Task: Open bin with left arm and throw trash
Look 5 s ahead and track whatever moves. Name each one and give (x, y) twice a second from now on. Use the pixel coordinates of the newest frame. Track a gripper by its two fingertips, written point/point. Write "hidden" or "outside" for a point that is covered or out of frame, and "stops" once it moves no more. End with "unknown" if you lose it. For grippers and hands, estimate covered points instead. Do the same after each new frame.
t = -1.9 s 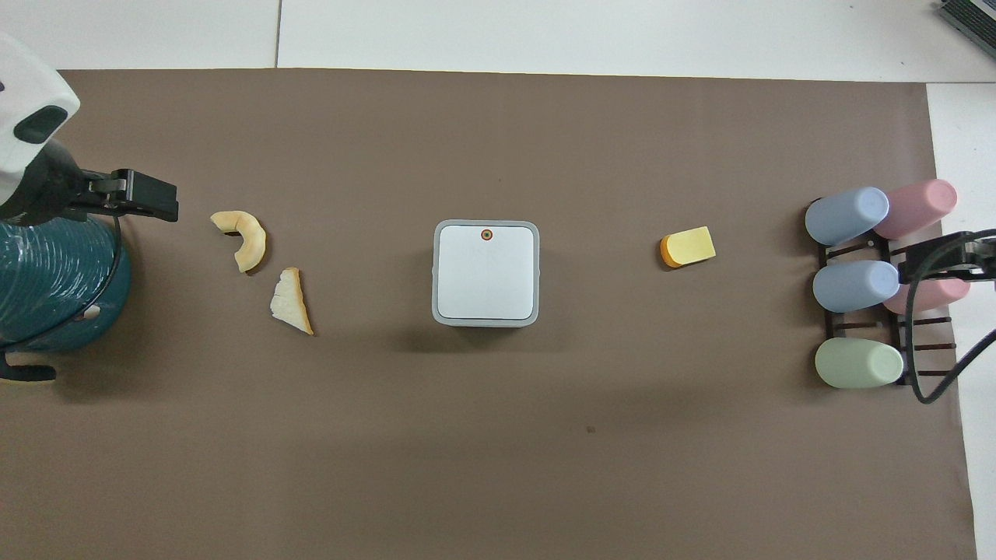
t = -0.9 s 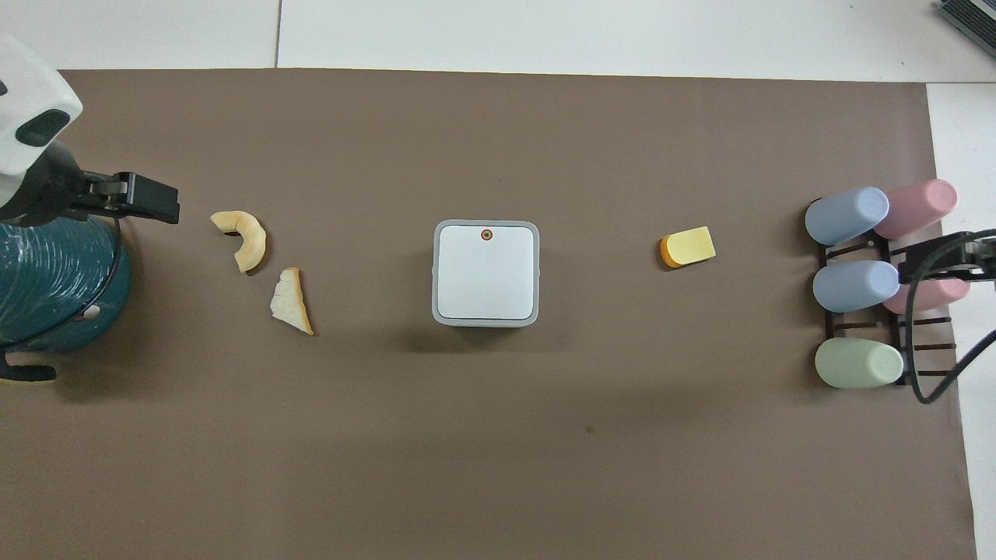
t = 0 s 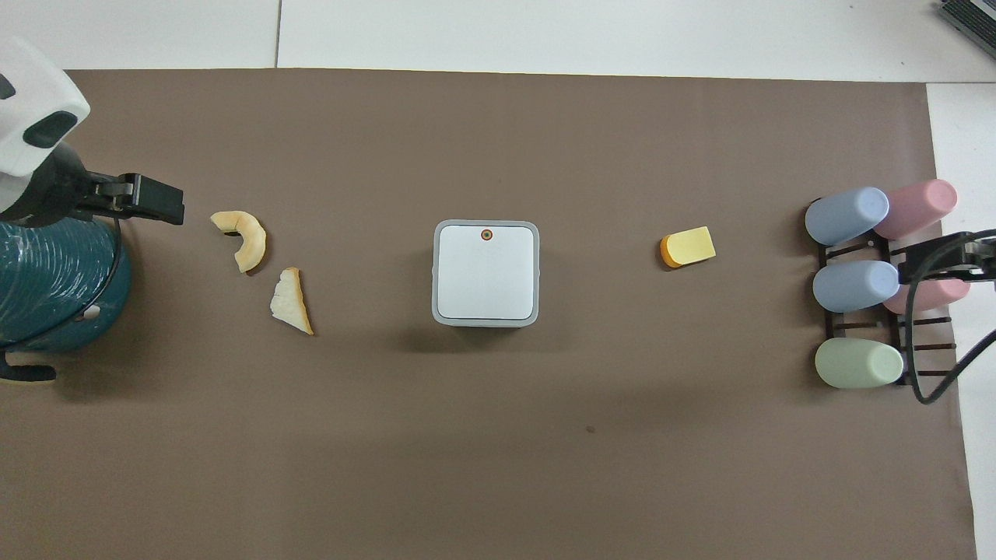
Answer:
white bin lid: (486, 272) (486, 272) (486, 272) (486, 272) (486, 272) (486, 272) (486, 272) (486, 272) (486, 272) (486, 272) (486, 294)
robot's left gripper: (174, 211)/(88, 208) (217, 212)/(133, 208) (338, 216)/(292, 222) (398, 206)/(398, 206) (447, 205)/(446, 205) (473, 218)/(472, 218) (480, 219)/(479, 219) (487, 226)/(487, 226) (488, 226)/(487, 226) (481, 224)/(480, 225) (466, 229)/(465, 229)

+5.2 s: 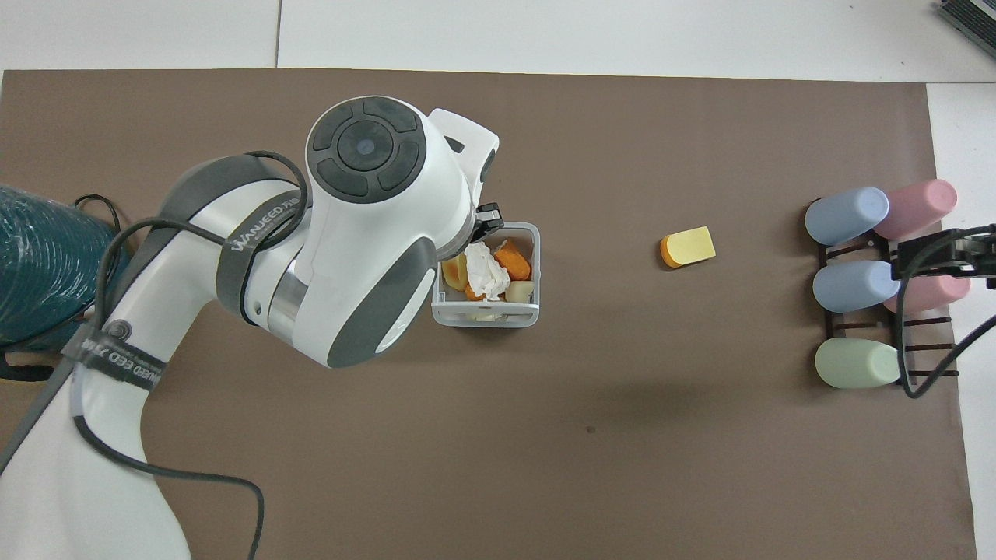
yellow wedge with orange rind: (688, 247) (688, 247) (688, 247) (688, 247) hidden hidden hidden (651, 231) (561, 233) (511, 250) (509, 257)
robot's left gripper: (456, 241)/(455, 241) (415, 258)/(414, 259) (217, 234)/(216, 234) (157, 235)/(143, 237) (179, 230)/(93, 240) (181, 233)/(94, 235) (179, 233)/(91, 232) (168, 226)/(82, 227) (169, 217)/(87, 219) (210, 205)/(142, 209) (237, 213)/(180, 218)
robot's right gripper: (989, 278)/(899, 271) (882, 253)/(803, 250) (785, 227)/(720, 224) (725, 233)/(668, 233) (700, 246)/(650, 251) (683, 247)/(668, 248) (678, 239)/(675, 239) (649, 221)/(646, 221) (550, 224)/(547, 223) (502, 245)/(499, 243) (505, 261)/(479, 249)

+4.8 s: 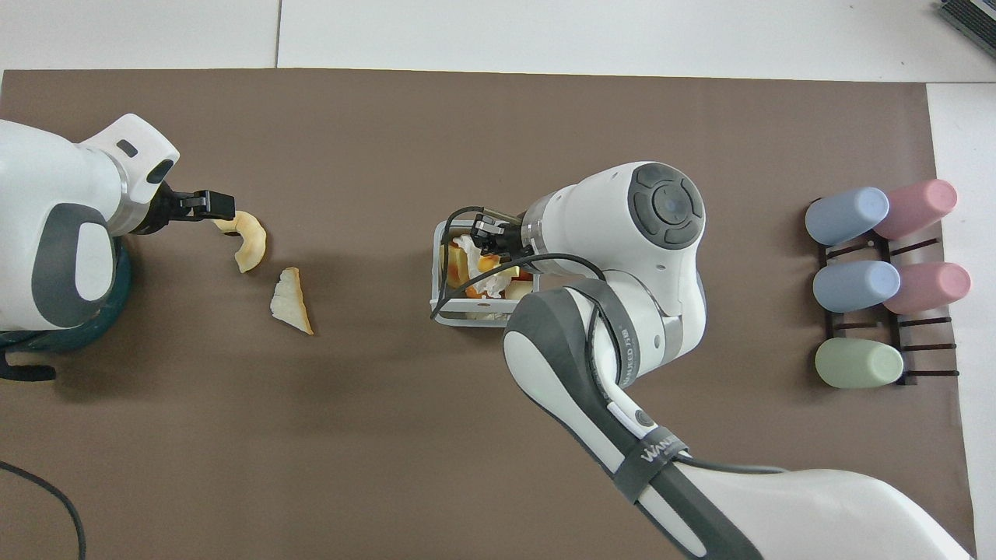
curved bread piece: (241, 240) (241, 240) (235, 240) (230, 229) (259, 204) (402, 235) (467, 261) (494, 269) (490, 271) stops
robot's left gripper: (225, 210)/(164, 214) (255, 216)/(204, 225) (265, 227)/(225, 240) (245, 221)/(239, 223) (277, 197)/(272, 199) (416, 223)/(411, 226) (477, 241)/(472, 244) (508, 250)/(493, 260) (510, 236)/(468, 267) (402, 187)/(360, 213) (345, 241)/(301, 252)
robot's right gripper: (502, 255)/(488, 249) (520, 259)/(472, 237) (598, 195)/(540, 175) (728, 185)/(663, 172) (841, 216)/(766, 201) (940, 246)/(857, 231) outside/(915, 269) (990, 282)/(902, 270) (988, 278)/(899, 267) (980, 277)/(891, 267) (979, 276)/(891, 266)

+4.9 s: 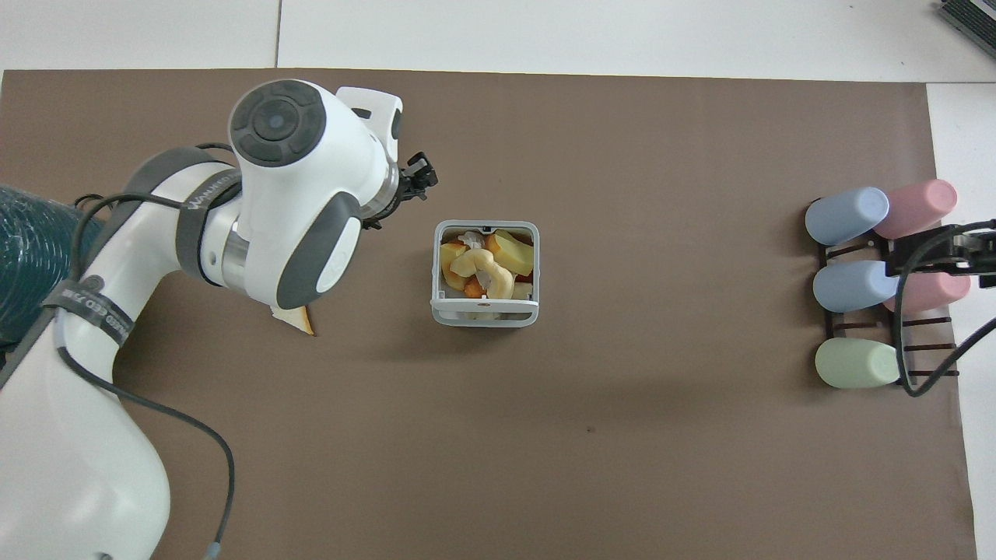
triangular bread slice: (291, 302) (291, 302) (292, 301) (292, 292) (291, 269) (325, 258) (417, 267) (483, 268) (495, 274) stops
robot's left gripper: (350, 221)/(305, 234) (322, 283)/(278, 289) (312, 294)/(270, 298) (302, 294)/(283, 296) (295, 263)/(276, 266) (359, 257)/(349, 260) (454, 254)/(445, 259) (494, 261)/(486, 266) (505, 246)/(461, 275) (475, 215)/(425, 253) (407, 213)/(400, 218)

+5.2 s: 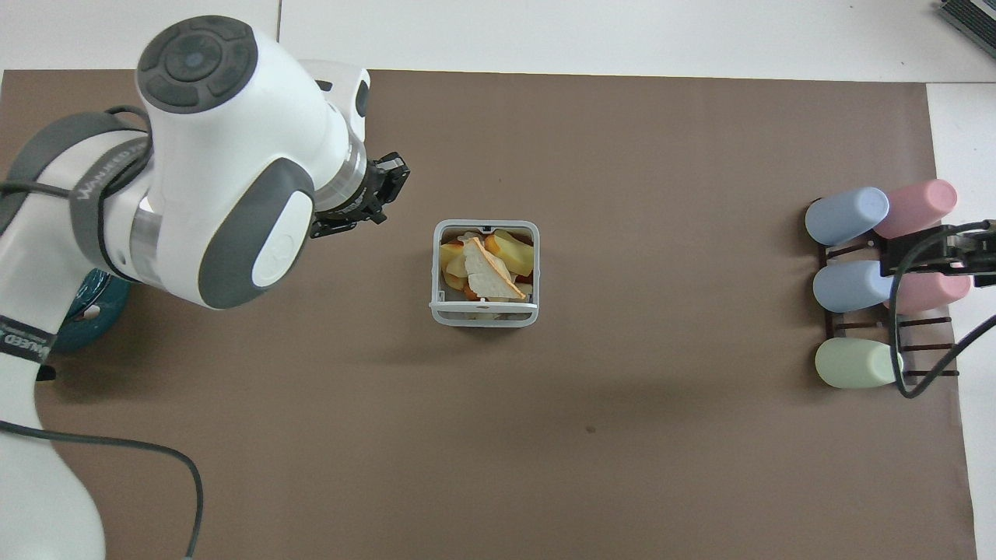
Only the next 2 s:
robot's left gripper: (366, 211)/(365, 212) (192, 207)/(191, 207) (114, 233)/(112, 233) (136, 247)/(80, 246) (159, 225)/(70, 223)

